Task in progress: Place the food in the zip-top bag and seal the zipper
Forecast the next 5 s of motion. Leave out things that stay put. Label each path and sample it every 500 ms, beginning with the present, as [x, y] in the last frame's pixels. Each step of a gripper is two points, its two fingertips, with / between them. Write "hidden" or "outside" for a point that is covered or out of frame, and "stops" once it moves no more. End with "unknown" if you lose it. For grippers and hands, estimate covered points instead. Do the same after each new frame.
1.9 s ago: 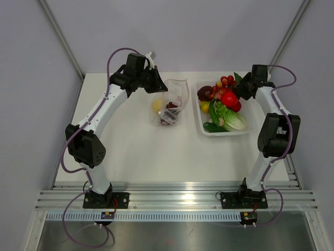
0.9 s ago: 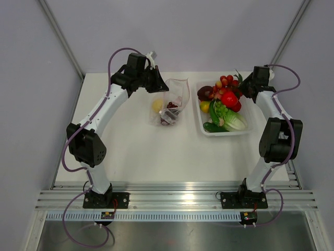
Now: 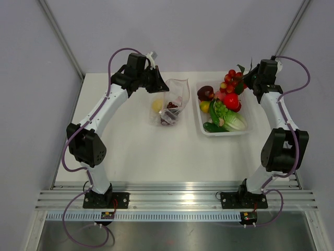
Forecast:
red lychee bunch with leaves: [234, 82] [235, 73] [218, 70] [190, 84] [183, 103] [183, 94] [180, 95] [182, 98] [184, 97] [185, 92] [181, 93]
robot's right gripper: [243, 78]/[245, 79] [245, 70]/[246, 72] [237, 64]/[239, 65] [201, 76]/[202, 76] [193, 95]/[195, 95] [189, 83]/[191, 84] [184, 82]/[186, 83] [188, 86]/[190, 87] [190, 84]/[192, 86] [192, 80]/[194, 81] [188, 83]/[190, 85]

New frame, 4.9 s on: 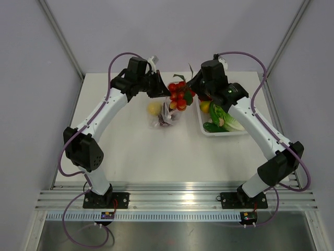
clear zip-top bag: [168, 105] [168, 105] [168, 106] [168, 106] [167, 107] [165, 108] [165, 108] [166, 109] [167, 108] [170, 98] [168, 114]
red lychee bunch with leaves: [181, 94] [181, 87] [180, 96] [179, 104] [174, 101] [173, 110] [174, 111] [175, 111] [176, 111] [173, 102] [172, 115]
yellow lemon: [154, 108] [154, 108] [156, 106] [158, 107] [157, 109] [159, 106] [158, 106] [159, 107] [158, 108] [163, 105] [157, 115]
dark purple grapes: [166, 117] [166, 116] [164, 118] [163, 120] [165, 121] [159, 121] [159, 121] [160, 122] [161, 122] [169, 120] [168, 131]
robot's left gripper: [171, 94]/[171, 94] [170, 95]/[170, 95] [171, 93]/[171, 93] [172, 91]/[172, 91] [172, 92]/[172, 92] [173, 92]/[173, 92] [173, 92]/[173, 92] [173, 91]/[173, 91] [173, 91]/[173, 91] [160, 75]/[160, 75] [162, 104]/[162, 104]
robot's right gripper: [188, 84]/[190, 85] [192, 75]/[194, 76] [187, 94]/[189, 95] [190, 101]/[191, 102] [177, 92]/[179, 93] [174, 104]/[176, 105] [173, 102]/[177, 103] [177, 97]/[187, 100] [188, 114]/[190, 115] [184, 92]/[184, 92] [179, 114]/[180, 114]

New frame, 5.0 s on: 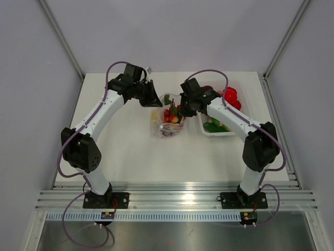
clear zip-top bag: [168, 116] [163, 112] [158, 114] [159, 114] [159, 115] [161, 103] [164, 109] [159, 101] [159, 110] [160, 114] [160, 114]
red lychee bunch with leaves: [172, 117] [168, 115] [162, 116] [162, 116] [164, 116] [163, 108] [163, 113] [162, 104] [162, 112] [163, 117] [164, 118]
yellow lemon: [157, 116] [152, 115] [145, 114] [148, 114] [149, 114] [154, 111] hidden [149, 96] [147, 109] [146, 114] [147, 114]
dark purple grapes: [168, 132] [159, 131] [151, 130] [152, 130] [152, 130] [158, 126] [161, 127] [153, 118] [149, 126] [149, 130] [151, 130]
robot's left gripper: [162, 105]/[162, 105] [161, 93]/[161, 93] [161, 93]/[161, 93] [160, 95]/[160, 95] [161, 96]/[161, 96] [155, 88]/[155, 88] [156, 96]/[156, 96] [157, 76]/[157, 76] [162, 99]/[162, 99] [163, 96]/[163, 96] [164, 95]/[164, 95]
robot's right gripper: [179, 115]/[181, 115] [184, 101]/[189, 102] [181, 115]/[190, 117] [180, 115]/[189, 118] [177, 115]/[185, 118] [175, 101]/[175, 101] [174, 108]/[174, 108] [176, 100]/[176, 100] [179, 106]/[191, 108] [225, 85]/[240, 94] [226, 93]/[240, 102]

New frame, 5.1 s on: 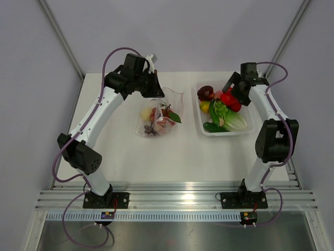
bright red round fruit: [229, 98] [229, 99] [226, 100] [202, 100] [179, 105] [171, 111] [169, 114] [164, 117] [162, 120] stops
robot's right gripper: [225, 93]/[239, 102] [223, 96]/[236, 104] [226, 92]/[239, 101] [202, 91]/[215, 98] [168, 103]/[183, 108] [161, 109]/[176, 114] [165, 105]/[180, 110] [173, 112]/[173, 112] [177, 105]/[180, 105] [202, 87]/[218, 94] [204, 86]/[219, 93]

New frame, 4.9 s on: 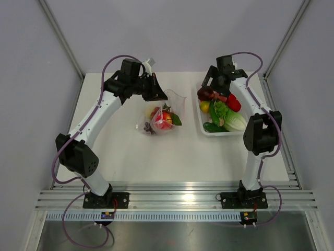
clear zip-top bag: [162, 113] [162, 113] [162, 113] [162, 113] [162, 114] [164, 114] [163, 113] [167, 114] [169, 114] stops
red lychee bunch with leaves: [164, 118] [164, 118] [164, 118] [164, 118] [164, 118] [166, 117] [166, 115] [170, 116] stops
bright red round fruit: [163, 121] [163, 121] [163, 121] [163, 121] [164, 121] [167, 121] [168, 118] [171, 120] [173, 122] stops
dark red apple: [206, 94] [206, 94] [209, 91] [212, 86] [180, 102] [175, 107] [173, 103] [177, 105] [181, 105] stops
yellow lemon: [151, 112] [151, 112] [151, 112] [151, 112] [151, 112] [151, 114] [149, 115] [152, 114] [157, 115] stops
dark purple grapes: [149, 128] [149, 128] [149, 128] [149, 128] [149, 128] [154, 131] [155, 130] [157, 131] [159, 131] stops
robot's right gripper: [205, 88]/[220, 94] [201, 89]/[216, 96] [203, 92]/[216, 98] [210, 80]/[225, 87] [173, 99]/[188, 102] [167, 103]/[182, 106] [166, 100]/[183, 103] [170, 102]/[188, 104] [175, 96]/[193, 99] [194, 102]/[209, 108] [191, 108]/[199, 111]

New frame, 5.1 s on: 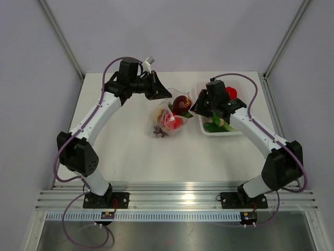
clear zip-top bag: [170, 113] [175, 104] [173, 109] [175, 108] [175, 111] [177, 108] [177, 108] [177, 107] [177, 106] [175, 109] [163, 119]
red lychee bunch with leaves: [172, 117] [174, 111] [170, 115] [173, 115] [171, 118] [173, 116] [173, 116] [173, 116] [172, 114] [170, 117] [161, 128]
bright red round fruit: [174, 122] [172, 114] [173, 117] [180, 115] [183, 113] [187, 110] [186, 110] [185, 110] [184, 110] [182, 112] [170, 116]
dark red apple: [182, 105] [178, 94] [178, 99] [179, 97] [177, 96] [180, 94] [180, 94] [181, 94] [182, 94] [178, 96] [154, 106]
yellow lemon: [159, 116] hidden hidden hidden [162, 124] [165, 123] [165, 123] [164, 123] [163, 121] [162, 124] [156, 143]
dark purple grapes: [160, 131] [176, 128] [171, 133] [178, 131] [179, 131] [181, 129] [180, 129] [180, 129] [179, 129] [178, 131] [175, 138]
robot's left gripper: [172, 95]/[172, 95] [167, 92]/[167, 92] [165, 96]/[165, 96] [170, 98]/[170, 98] [178, 99]/[178, 99] [175, 97]/[175, 97] [175, 97]/[175, 97] [173, 98]/[177, 95] [170, 87]/[180, 83] [171, 93]/[171, 93] [156, 104]/[156, 104]
robot's right gripper: [191, 110]/[196, 112] [188, 92]/[188, 92] [186, 100]/[186, 100] [186, 94]/[186, 94] [173, 81]/[183, 82] [193, 113]/[205, 112] [185, 118]/[194, 116] [186, 115]/[186, 115] [187, 114]/[187, 114] [187, 115]/[187, 115] [179, 106]/[179, 106]

